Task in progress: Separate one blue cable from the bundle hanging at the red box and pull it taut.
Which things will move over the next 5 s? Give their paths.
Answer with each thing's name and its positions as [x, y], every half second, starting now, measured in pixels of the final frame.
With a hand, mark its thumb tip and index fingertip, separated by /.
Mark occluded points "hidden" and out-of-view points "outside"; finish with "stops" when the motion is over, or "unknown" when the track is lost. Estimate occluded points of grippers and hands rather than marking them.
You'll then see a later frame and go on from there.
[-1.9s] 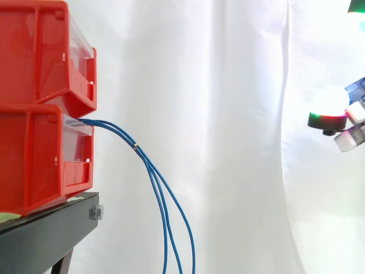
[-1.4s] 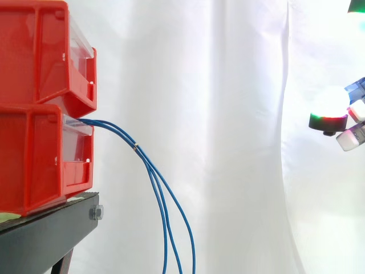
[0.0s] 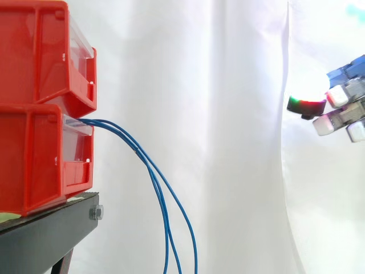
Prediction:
blue cable: [153, 172] [153, 172] [153, 172] [153, 172] [153, 172] [153, 172] [153, 172] [153, 172] [157, 170] [164, 167] [182, 150]
blue cable: [159, 172] [159, 172] [159, 172] [159, 172] [159, 172] [159, 172] [160, 172] [160, 172] [162, 171] [167, 169] [185, 149]
blue cable: [150, 173] [150, 173] [150, 173] [150, 173] [150, 173] [150, 173] [151, 173] [151, 173] [154, 171] [159, 168] [177, 149]
robot hand with glowing fingertips: [341, 11]/[300, 88] [322, 26]/[281, 99] [273, 81]/[232, 152] [227, 127]/[187, 197] [194, 134]/[145, 206] [165, 123]/[102, 200] [163, 110]/[97, 187] [165, 114]/[96, 195] [166, 115]/[108, 182] [166, 115]/[117, 168] [167, 100]/[123, 136]

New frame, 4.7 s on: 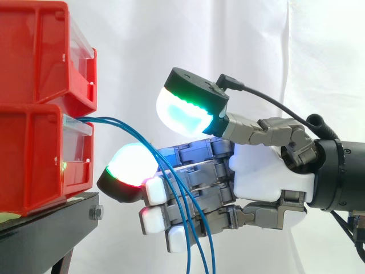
blue cable: [168, 164] [192, 140] [202, 117] [211, 111] [214, 110] [211, 113] [208, 114] [205, 115] [205, 118] [204, 120] [203, 119]
blue cable: [171, 167] [194, 138] [205, 120] [215, 115] [218, 110] [200, 122] [172, 143] [144, 164] stops
blue cable: [161, 166] [188, 137] [197, 112] [210, 112] [214, 110] [210, 112] [209, 116] [208, 119] [216, 124] [216, 131] [216, 132]
robot hand with glowing fingertips: [165, 114]/[119, 162] [168, 91]/[127, 119] [182, 81]/[160, 100] [182, 70]/[169, 98] [182, 67]/[176, 96] [182, 73]/[178, 99] [180, 79]/[179, 105] [179, 86]/[180, 111] [193, 88]/[179, 111] [179, 67]/[173, 110] [180, 85]/[178, 111]

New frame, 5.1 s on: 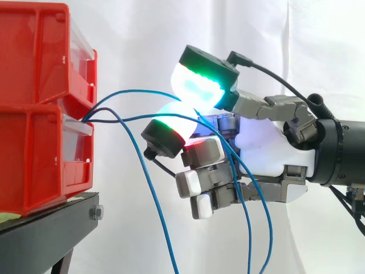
blue cable: [202, 119] [203, 122] [203, 124] [204, 125] [205, 126] [206, 128] [207, 128] [210, 124] [210, 125] [210, 129] [210, 129]
blue cable: [143, 166] [149, 168] [147, 170] [146, 170] [147, 170] [148, 170] [147, 170] [148, 171] [153, 170] stops
blue cable: [216, 132] [218, 136] [217, 137] [213, 140] [212, 142] [214, 143] [212, 145] [195, 154] [171, 173] [163, 176] [161, 178]
robot hand with glowing fingertips: [180, 89]/[179, 112] [174, 99]/[184, 116] [175, 101]/[181, 119] [177, 97]/[180, 118] [179, 97]/[179, 119] [180, 100]/[179, 121] [179, 100]/[181, 121] [180, 96]/[183, 116] [181, 97]/[184, 117] [181, 102]/[185, 122] [181, 102]/[185, 122]

